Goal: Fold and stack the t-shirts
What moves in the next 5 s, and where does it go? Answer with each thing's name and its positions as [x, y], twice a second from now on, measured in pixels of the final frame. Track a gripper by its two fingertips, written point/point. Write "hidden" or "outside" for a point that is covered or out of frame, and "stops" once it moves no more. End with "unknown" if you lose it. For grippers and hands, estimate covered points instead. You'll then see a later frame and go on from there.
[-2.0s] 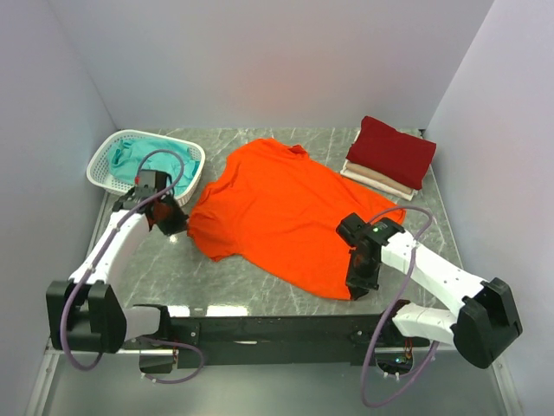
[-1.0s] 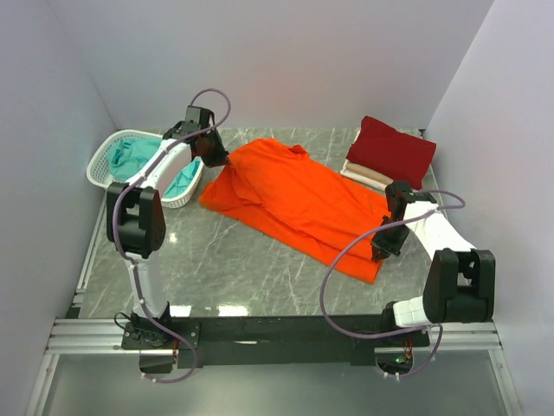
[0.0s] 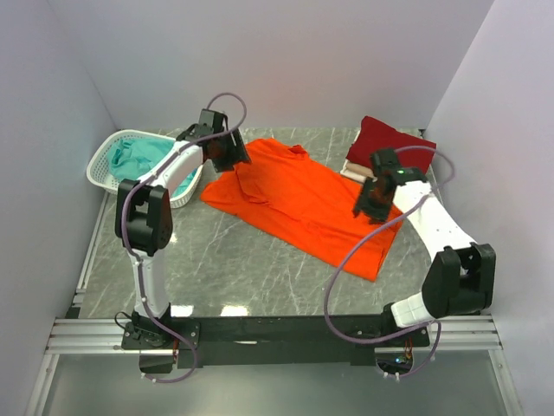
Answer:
orange t-shirt: [299, 206] [299, 206] [299, 206] [299, 206] [299, 206] [299, 206] [299, 206] [293, 209] [286, 219] [284, 224] [284, 224]
robot's left gripper: [235, 170]/[251, 163] [241, 191]/[253, 187] [244, 200]/[253, 197] [254, 195]/[254, 195] [265, 186]/[265, 186] [271, 180]/[287, 172] [240, 183]/[262, 174] [223, 204]/[247, 195] [213, 234]/[237, 224] [214, 224]/[240, 214] [218, 234]/[243, 225]
robot's right gripper: [354, 216]/[368, 222] [328, 229]/[340, 232] [328, 229]/[340, 233] [328, 232]/[341, 236] [329, 234]/[341, 238] [329, 232]/[342, 237] [326, 231]/[339, 235] [330, 250]/[343, 254] [341, 265]/[354, 270] [334, 231]/[347, 236] [320, 248]/[333, 252]

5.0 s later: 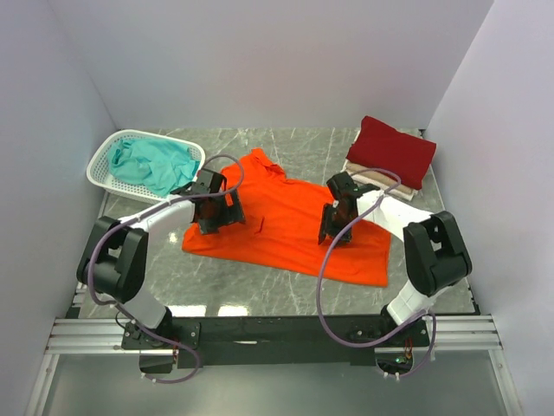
orange t-shirt: [284, 224] [283, 227] [279, 244] [280, 251] stops
robot's left gripper: [219, 231]/[244, 222] [216, 242]/[241, 232] [209, 265]/[234, 251] [203, 280]/[228, 265] [212, 232]/[237, 217] [225, 195]/[250, 184] [222, 196]/[247, 184] [220, 193]/[244, 182] [226, 184]/[242, 176] [231, 181]/[242, 177] [237, 177]/[239, 176]
robot's right gripper: [319, 243]/[332, 247] [321, 255]/[334, 259] [323, 270]/[336, 275] [326, 279]/[340, 284] [341, 237]/[356, 243] [379, 213]/[391, 220] [389, 220]/[398, 226] [383, 221]/[390, 225] [386, 223]/[386, 223] stops

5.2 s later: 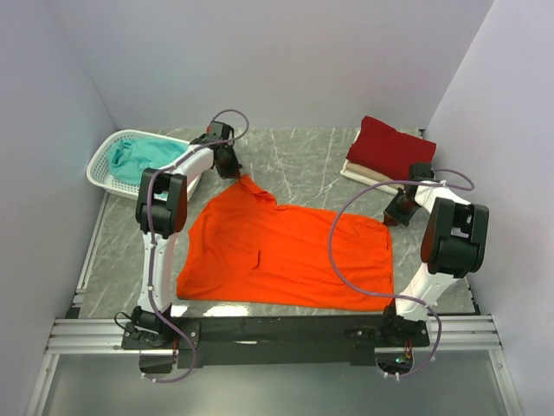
orange t-shirt: [280, 251] [280, 230] [282, 224] [284, 231] [284, 235] [283, 238] stops
robot's left gripper: [240, 176]/[240, 176] [240, 142]/[240, 142] [234, 154]/[234, 154] [218, 186]/[218, 186] [207, 213]/[207, 213] [200, 226]/[200, 226] [200, 245]/[200, 245] [204, 254]/[204, 254] stops
robot's right gripper: [384, 224]/[384, 224] [388, 201]/[388, 201] [389, 193]/[389, 193] [388, 204]/[388, 204] [393, 212]/[393, 212] [395, 223]/[395, 223] [388, 229]/[398, 236] [288, 210]/[301, 212] [231, 233]/[244, 231] [234, 239]/[247, 236] [238, 241]/[242, 240]

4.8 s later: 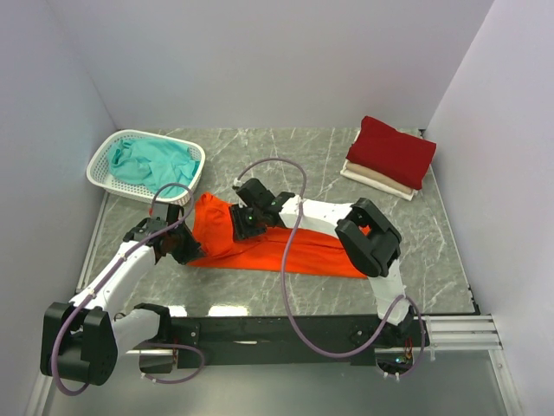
orange t-shirt: [282, 240] [282, 240] [282, 240] [282, 240] [282, 240] [282, 240] [284, 238] [285, 237] [286, 237] [287, 237] [292, 231]
robot's left gripper: [204, 254]/[204, 254] [207, 256]/[207, 256] [206, 260]/[207, 259] [200, 231]/[211, 223] [203, 204]/[215, 198] [202, 202]/[210, 199] [208, 198]/[208, 198] [209, 199]/[209, 199] [227, 179]/[231, 177] [226, 226]/[229, 224] [242, 200]/[244, 199]
robot's right gripper: [234, 241]/[245, 237] [243, 240]/[243, 240] [251, 246]/[251, 246] [251, 247]/[262, 244] [304, 223]/[317, 225] [314, 232]/[326, 235] [318, 229]/[330, 233] [320, 228]/[331, 233] [324, 222]/[336, 226] [316, 230]/[328, 233] [320, 234]/[331, 237]

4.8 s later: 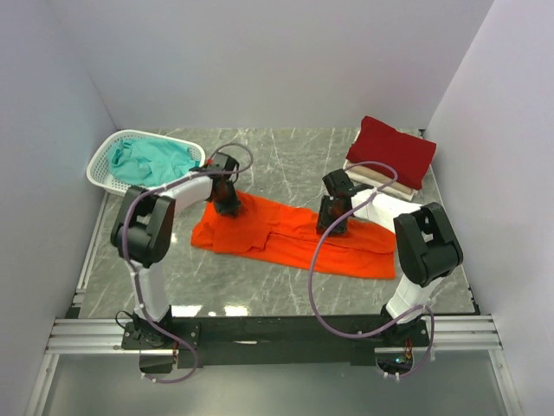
orange t-shirt: [289, 235] [298, 223] [287, 226] [286, 225] [283, 227] [268, 223] [261, 221] stops
robot's left gripper: [234, 215]/[237, 214] [254, 178]/[256, 177] [253, 171]/[257, 170] [248, 169]/[253, 167] [251, 179]/[255, 177] [253, 169]/[260, 167] [244, 156]/[261, 150] [226, 252]/[247, 248] [219, 296]/[239, 290] [230, 305]/[243, 300] [236, 307]/[236, 307]
robot's right gripper: [318, 232]/[329, 235] [317, 239]/[329, 242] [300, 252]/[312, 254] [316, 264]/[328, 265] [310, 278]/[322, 279] [265, 288]/[277, 287] [264, 275]/[280, 273] [281, 292]/[299, 290] [284, 299]/[296, 298] [287, 302]/[295, 301] [294, 305]/[294, 305]

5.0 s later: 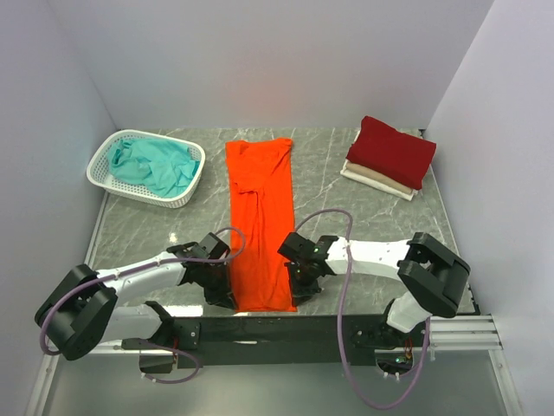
orange t-shirt: [261, 224] [261, 221] [261, 212] [261, 200] [261, 192] [261, 190] stops
robot's left gripper: [236, 307]/[236, 307] [232, 299]/[232, 299] [235, 273]/[235, 273] [231, 233]/[231, 233] [236, 197]/[236, 197] [224, 199]/[243, 189] [225, 230]/[241, 222] [227, 235]/[241, 229] [227, 240]/[238, 235] [237, 240]/[238, 239] [235, 218]/[235, 218]
robot's right gripper: [294, 305]/[294, 305] [297, 301]/[297, 301] [291, 274]/[291, 274] [286, 233]/[286, 233] [289, 196]/[289, 196] [280, 185]/[298, 188] [286, 216]/[301, 219] [284, 230]/[294, 231] [285, 237]/[293, 238] [286, 241]/[290, 241] [292, 225]/[292, 225]

